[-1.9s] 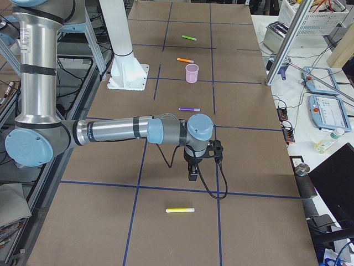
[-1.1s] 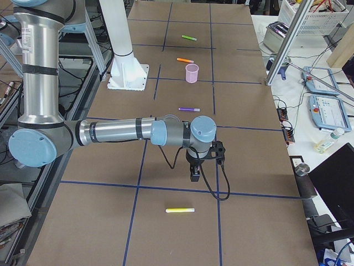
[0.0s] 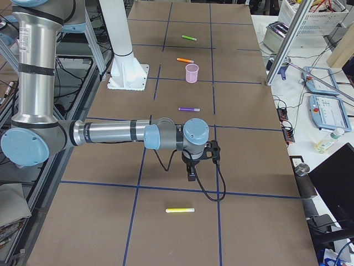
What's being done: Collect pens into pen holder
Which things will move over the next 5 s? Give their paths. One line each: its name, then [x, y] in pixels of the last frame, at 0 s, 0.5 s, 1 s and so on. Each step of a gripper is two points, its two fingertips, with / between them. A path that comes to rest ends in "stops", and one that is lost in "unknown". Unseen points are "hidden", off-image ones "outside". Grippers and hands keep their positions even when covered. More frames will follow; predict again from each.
green pen: [189, 38] [189, 38] [189, 38] [189, 38] [189, 38] [189, 38] [191, 39] [193, 40] [196, 42] [201, 44] [204, 48]
robot's left gripper: outside/[194, 1] [196, 4]/[194, 7] [195, 17]/[192, 20] [191, 28]/[187, 32] [191, 34]/[187, 38] [190, 37]/[186, 41] [190, 39]/[187, 42] [189, 41]/[188, 42] [197, 44]/[196, 45] [205, 43]/[204, 44] [205, 48]/[204, 49]
robot's right gripper: [188, 158]/[190, 177] [186, 162]/[187, 181] [185, 165]/[186, 184] [186, 164]/[187, 183] [187, 164]/[188, 182] [187, 164]/[189, 183] [187, 164]/[190, 183] [187, 164]/[190, 182] stops

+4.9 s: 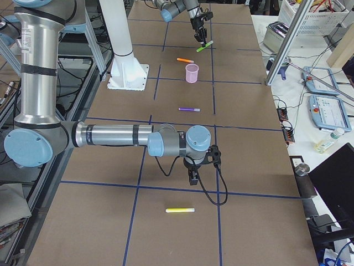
green pen: [205, 47] [199, 55] [196, 61] [195, 66] [193, 71] stops
robot's left gripper: [205, 48]/[204, 49] [199, 55]/[198, 56] [195, 63]/[194, 64] [195, 62]/[192, 66] [198, 55]/[194, 60] [201, 49]/[197, 54] [202, 42]/[199, 47] [202, 33]/[200, 38] stops
robot's right gripper: [189, 162]/[191, 180] [189, 161]/[192, 180] [191, 161]/[195, 180] [191, 161]/[195, 180] [190, 165]/[193, 183] [191, 174]/[194, 192] [194, 189]/[196, 209] [189, 198]/[191, 217] [184, 199]/[185, 218] [182, 201]/[183, 216] [182, 205]/[182, 214]

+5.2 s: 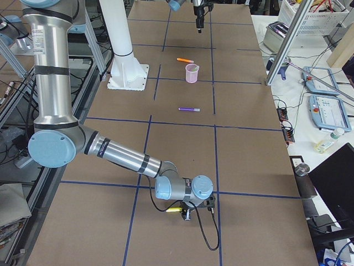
yellow pen: [180, 210] [195, 181] [209, 152] [206, 120] [201, 88] [197, 69] [196, 67] [194, 64] [193, 65] [193, 68] [193, 70]
robot's left gripper: [202, 31]/[199, 35] [201, 30]/[199, 35] [201, 30]/[199, 34] [201, 31]/[199, 35] [202, 31]/[199, 35] [202, 32]/[199, 36] [202, 32]/[199, 36] [202, 33]/[199, 37] [199, 39]/[196, 43] [192, 51]/[189, 56] [189, 57]/[186, 63]
robot's right gripper: [182, 207]/[182, 211] [197, 186]/[197, 190] [210, 152]/[212, 155] [215, 113]/[216, 115] [210, 80]/[211, 82] [195, 62]/[196, 64] [193, 59]/[194, 61] [194, 59]/[195, 61] [193, 57]/[196, 63] [196, 55]/[201, 64] [203, 64]/[208, 74]

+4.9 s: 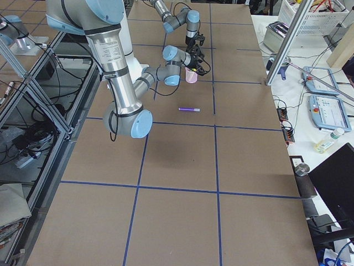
orange pen: hidden hidden hidden hidden hidden hidden hidden [198, 51] [197, 56] [196, 59] hidden
robot's left gripper: [189, 57]/[186, 62] [188, 59]/[186, 64] [188, 58]/[185, 64] [187, 60]/[184, 64] [186, 61]/[185, 63] [188, 59]/[188, 60] [196, 50]/[196, 51] [198, 52]/[197, 53] [195, 59]/[195, 60] stops
robot's right gripper: [202, 63]/[207, 73] [203, 67]/[208, 78] [202, 70]/[206, 81] [201, 70]/[206, 82] [201, 70]/[206, 81] [201, 69]/[206, 80] [203, 73]/[208, 86] [204, 75]/[209, 88] stops

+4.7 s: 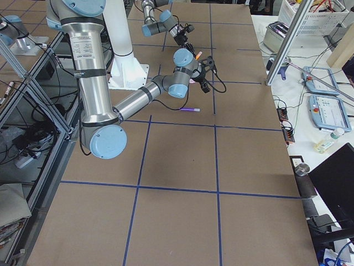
orange pen: [196, 59] hidden hidden hidden hidden hidden hidden hidden [193, 71] stops
robot's left gripper: [195, 60]/[195, 61] [196, 59]/[195, 60] [196, 58]/[195, 59] [199, 55]/[198, 56] [205, 46]/[203, 49] [209, 35]/[206, 40] [210, 24]/[207, 30] [208, 22]/[205, 28] stops
robot's right gripper: [204, 77]/[209, 90] [204, 77]/[209, 90] [203, 81]/[207, 94] [198, 99]/[201, 112] [191, 107]/[192, 119] [191, 103]/[192, 113] [192, 104]/[192, 114] [190, 105]/[190, 114] [189, 106]/[189, 113] [188, 108]/[188, 112] [188, 106]/[188, 108]

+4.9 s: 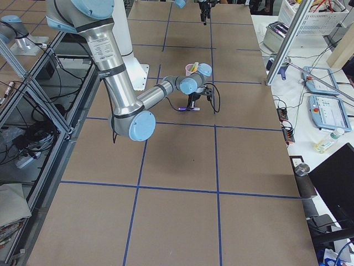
purple pen: [189, 109] [191, 90] [194, 70] [194, 61] [194, 63] [193, 68] [192, 72] hidden hidden hidden hidden
robot's left gripper: [208, 21]/[204, 28] [207, 21]/[204, 27] [207, 21]/[204, 27] [207, 21]/[204, 27] [207, 21]/[204, 27] [207, 21]/[204, 27] [206, 21]/[203, 27] [204, 19]/[199, 25] [201, 11]/[198, 15] [199, 2]/[199, 6] [198, 1]/[197, 5]
robot's right gripper: [188, 108]/[188, 110] [192, 89]/[192, 91] [196, 66]/[196, 68] [194, 59]/[193, 62] [195, 61]/[195, 63] [195, 61]/[194, 67] [195, 56]/[193, 66] [196, 60]/[195, 71] [201, 74]/[200, 85] [208, 96]/[209, 108] [218, 128]/[221, 143]

